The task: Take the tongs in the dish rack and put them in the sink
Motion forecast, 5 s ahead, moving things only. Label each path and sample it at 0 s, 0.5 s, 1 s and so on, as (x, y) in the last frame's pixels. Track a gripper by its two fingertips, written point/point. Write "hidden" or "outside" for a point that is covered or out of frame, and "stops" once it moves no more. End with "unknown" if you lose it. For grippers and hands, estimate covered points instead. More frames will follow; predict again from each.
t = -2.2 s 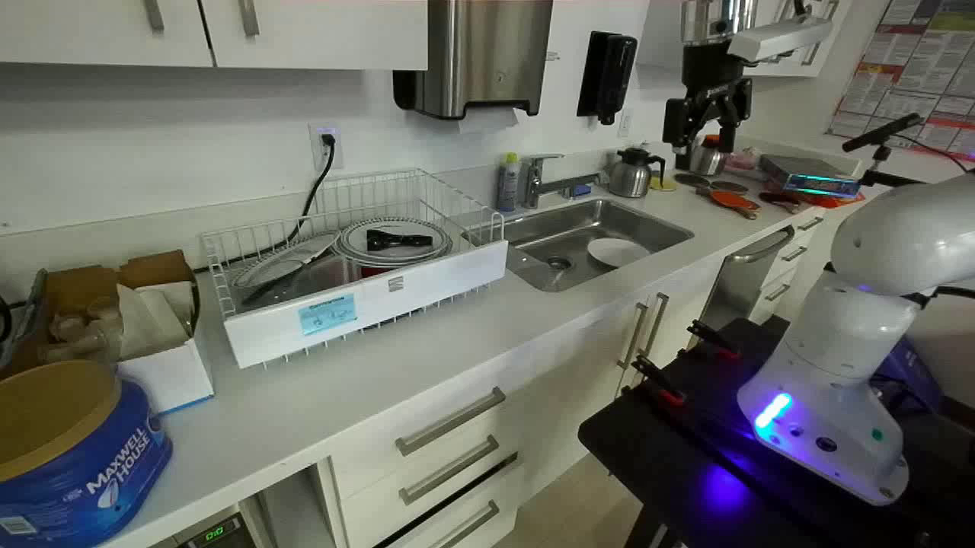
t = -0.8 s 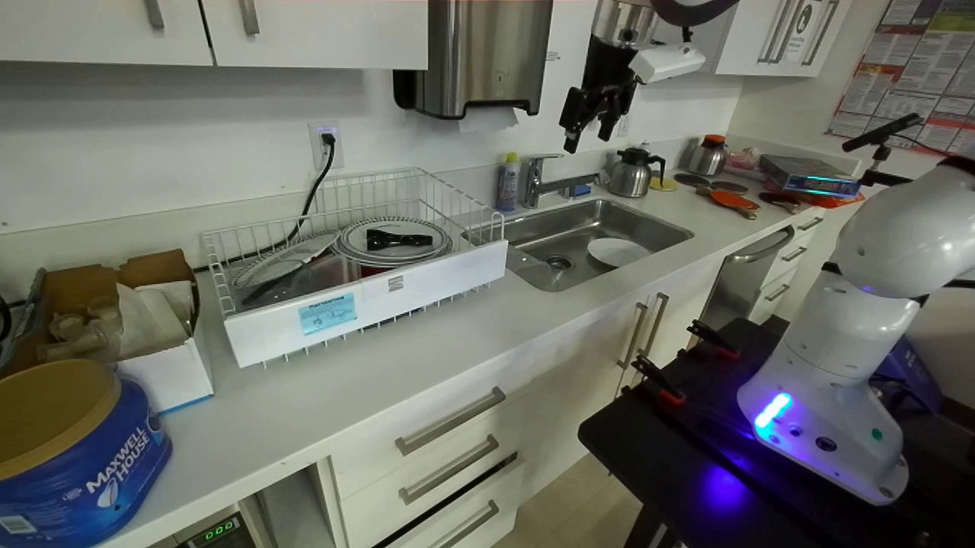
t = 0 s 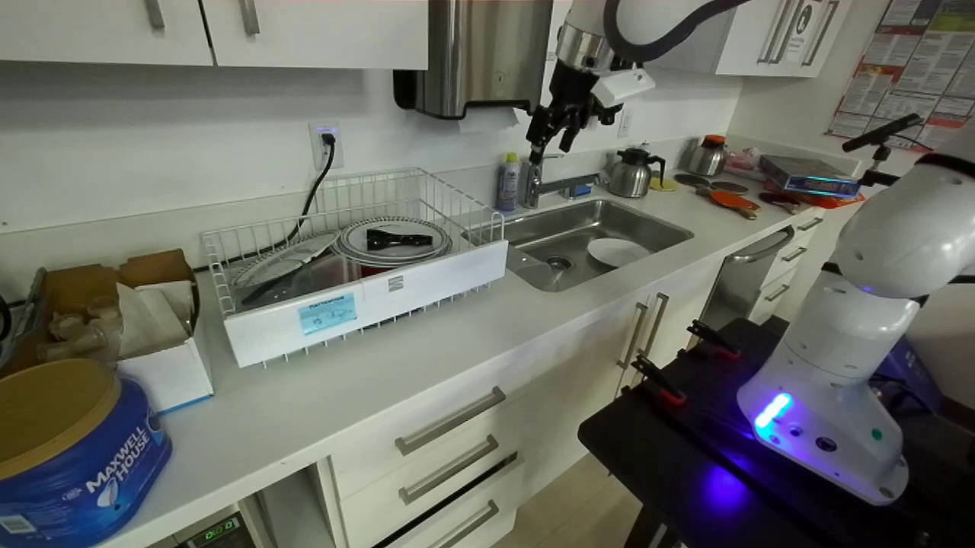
gripper: (562, 150)/(535, 161) (505, 166)/(486, 180) (485, 192)/(469, 209) (483, 192)/(468, 209) (451, 201)/(447, 225) (422, 208)/(422, 230) (419, 211)/(420, 234) (415, 226)/(414, 247) (405, 235)/(404, 248) (404, 241)/(402, 252) (400, 244)/(400, 246)

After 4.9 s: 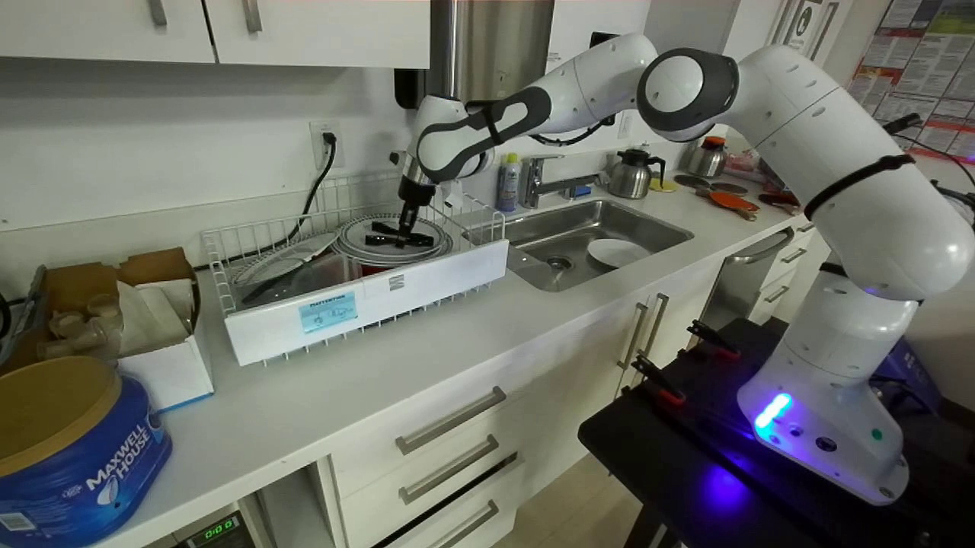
black tongs: (399, 236) (402, 225) (409, 211) (452, 186) (495, 167) (541, 183) (552, 195) (561, 207) (568, 219) (566, 228) (560, 242)
gripper: (400, 244)/(400, 246) (393, 232)/(392, 234) (406, 222)/(406, 225) (439, 197)/(439, 200) (494, 173)/(493, 176) (539, 187)/(538, 189) (543, 191)/(541, 193) (570, 203)/(568, 205) (567, 224)/(565, 226) (565, 228)/(563, 230) (560, 246)/(559, 247)

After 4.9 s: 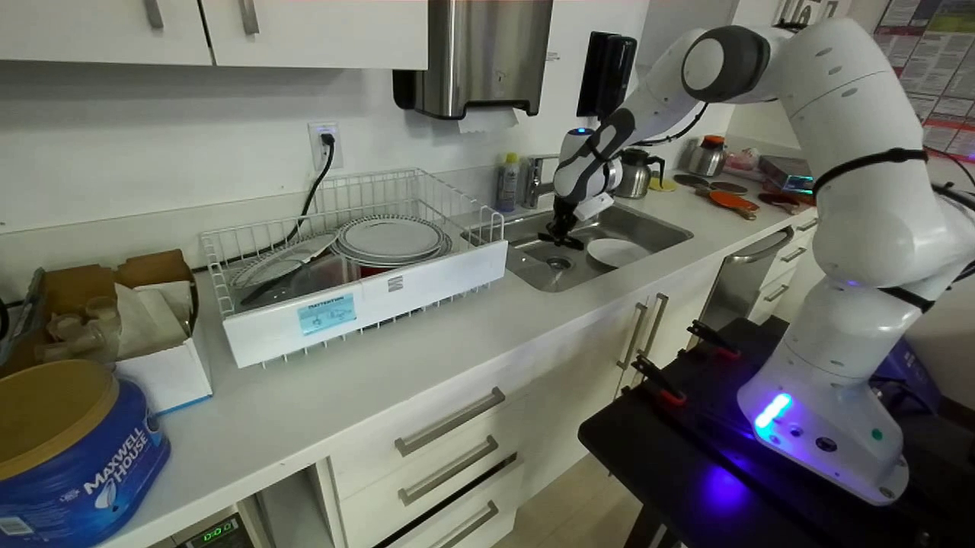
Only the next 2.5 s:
black tongs: (561, 241) (559, 253) (559, 263) (558, 268) stops
gripper: (561, 243)/(559, 245) (559, 258)/(557, 259) (558, 267)/(556, 268) (551, 267)/(546, 270) (553, 245)/(539, 253) (566, 221)/(551, 232)

